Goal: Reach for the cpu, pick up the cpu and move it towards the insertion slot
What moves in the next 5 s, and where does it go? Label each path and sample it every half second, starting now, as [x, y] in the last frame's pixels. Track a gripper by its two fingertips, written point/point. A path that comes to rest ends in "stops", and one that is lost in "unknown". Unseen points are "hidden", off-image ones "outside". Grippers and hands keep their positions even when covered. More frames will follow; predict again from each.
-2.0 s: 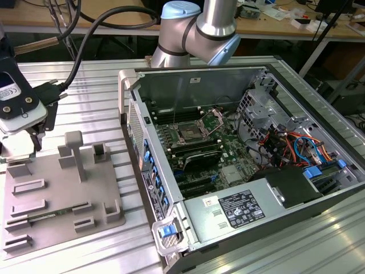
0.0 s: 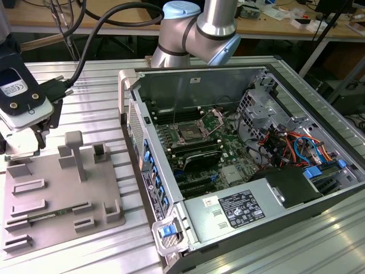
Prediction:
square silver CPU chip: [22, 143] [22, 143] [25, 142] [25, 141] [24, 140] [23, 139] [24, 138] [27, 138] [32, 138] stops
gripper: [42, 146]/[9, 152] [42, 146]/[9, 152] [44, 146]/[11, 151] [45, 146]/[12, 151] [44, 144]/[11, 149] [44, 143]/[10, 148] [43, 142]/[10, 147] [46, 141]/[13, 146] [51, 140]/[18, 146] stops

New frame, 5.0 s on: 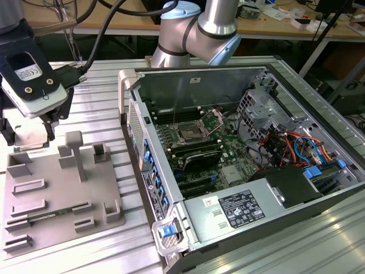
square silver CPU chip: [31, 136] [30, 134] [30, 133] [29, 132] [31, 131] [34, 131] [37, 130] [38, 130] [40, 129] stops
gripper: [51, 139]/[17, 144] [50, 137]/[17, 142] [50, 136]/[16, 141] [49, 135]/[15, 140] [50, 134]/[16, 139] [54, 134]/[20, 139] [57, 133]/[23, 138] [59, 133]/[26, 138] [62, 133]/[29, 137] stops

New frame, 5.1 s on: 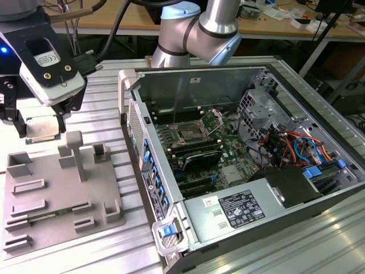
square silver CPU chip: [42, 128] [41, 127] [41, 126] [42, 125] [44, 125] [47, 124] [52, 124] [54, 124] stops
gripper: [62, 131]/[28, 136] [61, 129]/[28, 134] [61, 128]/[27, 133] [61, 128]/[28, 133] [63, 128]/[30, 133] [67, 127]/[33, 132] [70, 127]/[37, 132] [73, 127]/[40, 131] stops

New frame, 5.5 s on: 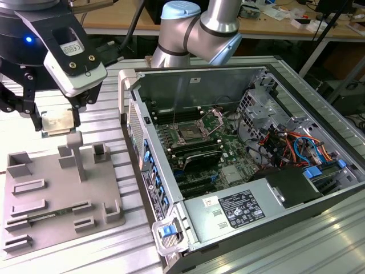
square silver CPU chip: [58, 122] [60, 122] [63, 121] [66, 121] [68, 121] [70, 120] [70, 120] [71, 120] [72, 120] [74, 120] [76, 120]
gripper: [76, 125]/[43, 129] [78, 125]/[46, 129] [81, 124]/[50, 129] [84, 124]/[52, 128] [86, 124]/[54, 128] [87, 123]/[55, 128] [87, 123]/[56, 128] [88, 123]/[57, 128] [89, 123]/[58, 127] [91, 123]/[60, 127] [92, 123]/[61, 127]

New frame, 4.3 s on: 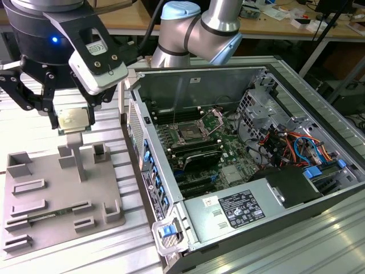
square silver CPU chip: [73, 120] [75, 120] [77, 120] [79, 119] [81, 119] [83, 119] [86, 119] [88, 118] [90, 118] [93, 118] [96, 117]
gripper: [90, 123]/[59, 127] [91, 123]/[61, 127] [94, 123]/[63, 127] [96, 122]/[65, 126] [97, 122]/[67, 126] [99, 122]/[69, 126] [101, 122]/[71, 126] [103, 121]/[74, 125] [106, 121]/[76, 125] [108, 121]/[78, 125] [111, 120]/[81, 124]

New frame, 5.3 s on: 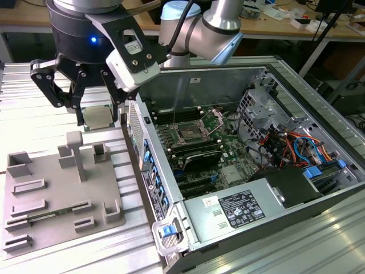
square silver CPU chip: [98, 117] [99, 117] [102, 117] [104, 116] [106, 116] [106, 116] [107, 116] [108, 115] [108, 114] [114, 113] [127, 112]
gripper: [112, 120]/[83, 124] [114, 120]/[85, 124] [116, 120]/[87, 124] [118, 119]/[89, 123] [120, 119]/[91, 123] [120, 119]/[92, 123] [120, 119]/[92, 123] [120, 118]/[92, 121] [121, 117]/[93, 121] [126, 116]/[99, 120] [141, 114]/[115, 118]

